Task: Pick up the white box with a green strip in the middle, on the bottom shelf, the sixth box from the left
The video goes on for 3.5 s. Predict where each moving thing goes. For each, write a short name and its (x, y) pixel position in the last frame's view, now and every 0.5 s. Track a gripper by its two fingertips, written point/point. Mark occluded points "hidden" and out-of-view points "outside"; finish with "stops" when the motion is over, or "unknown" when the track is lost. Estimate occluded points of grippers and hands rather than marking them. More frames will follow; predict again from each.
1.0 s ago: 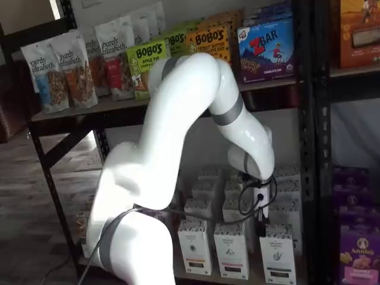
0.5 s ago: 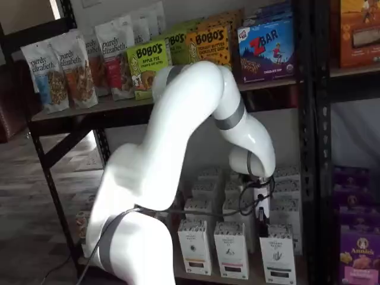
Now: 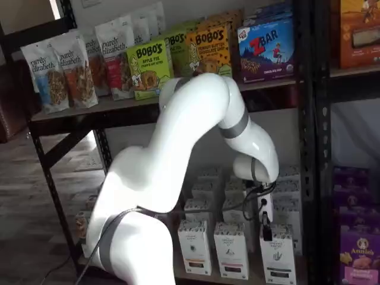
white box with green strip: (278, 255) (278, 255) (278, 255) (278, 255) (278, 254) (278, 254) (275, 255) (268, 256)
gripper: (268, 237)/(269, 218) (270, 243)/(271, 224) (272, 246)/(273, 227) (273, 244)/(273, 230) (273, 244)/(274, 230) (273, 242)/(274, 232) (270, 245)/(271, 233) (260, 245)/(260, 233)

